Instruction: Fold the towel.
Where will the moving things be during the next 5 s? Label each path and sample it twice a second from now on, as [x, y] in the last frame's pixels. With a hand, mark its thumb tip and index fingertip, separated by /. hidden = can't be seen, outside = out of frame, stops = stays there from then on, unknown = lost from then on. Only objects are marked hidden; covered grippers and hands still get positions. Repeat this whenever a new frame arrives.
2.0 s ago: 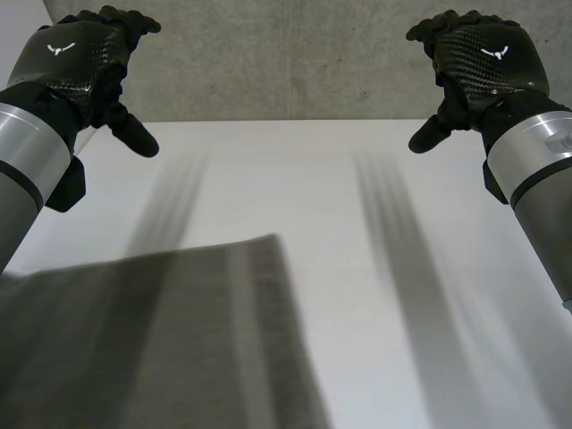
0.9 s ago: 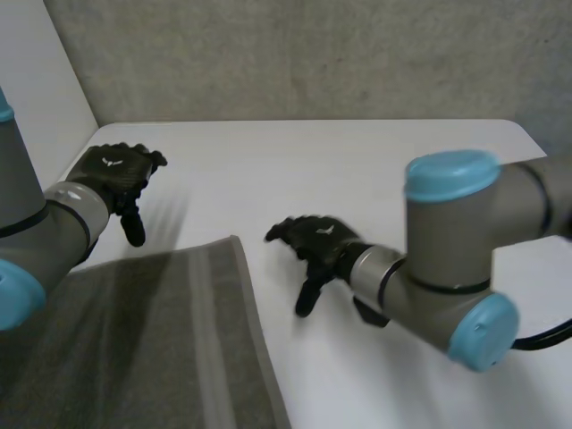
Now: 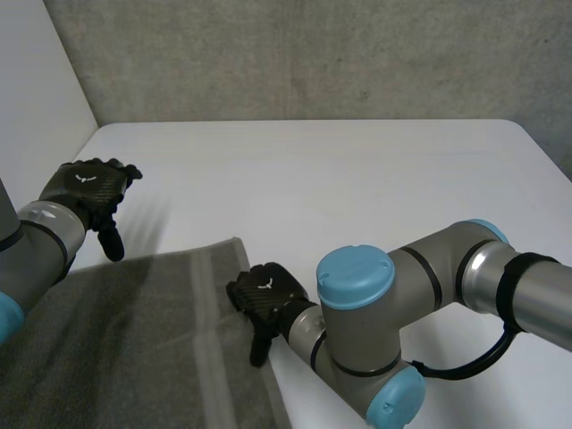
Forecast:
gray towel: [117, 353] [120, 351] [131, 343] [231, 302] [295, 283] [306, 281] [306, 281] [306, 281] [310, 268] [315, 256] [319, 243]
left robot hand: [116, 257]/[140, 176] [115, 256]/[139, 174] [114, 256]/[139, 173] [124, 258]/[149, 173] [133, 309]/[163, 240] [149, 350]/[182, 283] [167, 385]/[201, 315] [185, 420]/[220, 348] [184, 353]/[211, 299] [183, 285]/[202, 249] [181, 218]/[193, 200]
right robot hand: [256, 363]/[231, 293] [250, 328]/[231, 288] [264, 295]/[247, 265] [412, 209]/[401, 181] [491, 198]/[481, 139] [493, 216]/[481, 149] [483, 235]/[469, 168] [473, 255]/[456, 187] [457, 267]/[440, 198] [441, 279]/[424, 209] [425, 290]/[408, 221]

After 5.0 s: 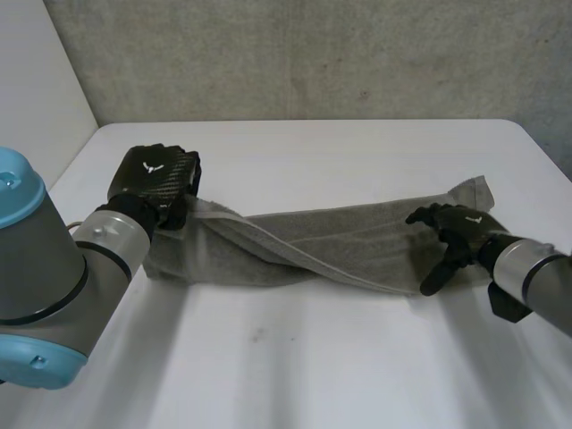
gray towel: [319, 243] [312, 237] [303, 228] [314, 160] [296, 195] [298, 198] [291, 207] [288, 208] [292, 198] [304, 236] [311, 240]
left robot hand: [181, 218]/[193, 200] [174, 210]/[186, 190] [166, 219]/[177, 199] [166, 130]/[176, 110] [160, 209]/[169, 189] [136, 204]/[145, 183] [131, 201]/[140, 179] [130, 202]/[139, 180] [129, 208]/[139, 187] [122, 281]/[134, 262] [144, 257]/[156, 240]
right robot hand: [425, 290]/[408, 221] [403, 276]/[395, 243] [441, 205]/[431, 179] [456, 107]/[443, 75] [406, 224]/[387, 195] [400, 252]/[405, 206] [395, 272]/[400, 229] [363, 272]/[367, 237] [416, 189]/[411, 163] [497, 237]/[474, 205] [465, 215]/[449, 192]

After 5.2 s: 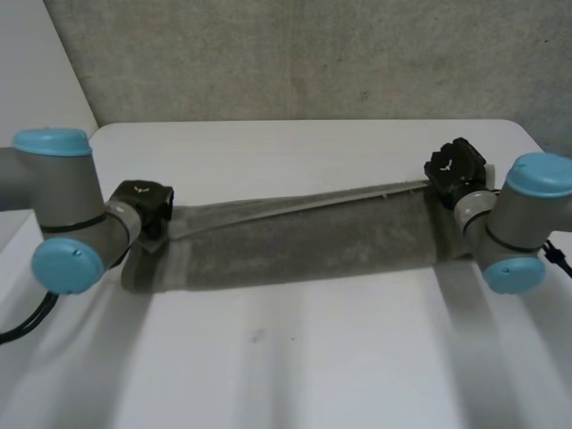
gray towel: [313, 238] [308, 235] [307, 235] [349, 238] [347, 238] [326, 243] [308, 248] [306, 247] [306, 247] [300, 251] [294, 254]
left robot hand: [156, 236]/[167, 220] [157, 207]/[173, 148] [152, 236]/[174, 159] [152, 256]/[175, 177] [149, 256]/[170, 175] [181, 242]/[200, 155] [228, 235]/[247, 147] [274, 261]/[295, 186] [224, 252]/[234, 174] [229, 232]/[238, 147] [234, 211]/[241, 120]
right robot hand: [442, 196]/[430, 178] [445, 174]/[431, 121] [472, 238]/[456, 184] [526, 236]/[515, 204] [422, 185]/[400, 152] [362, 212]/[335, 157] [340, 258]/[316, 189] [384, 283]/[369, 241] [394, 264]/[378, 228] [365, 245]/[348, 186] [336, 226]/[318, 144]

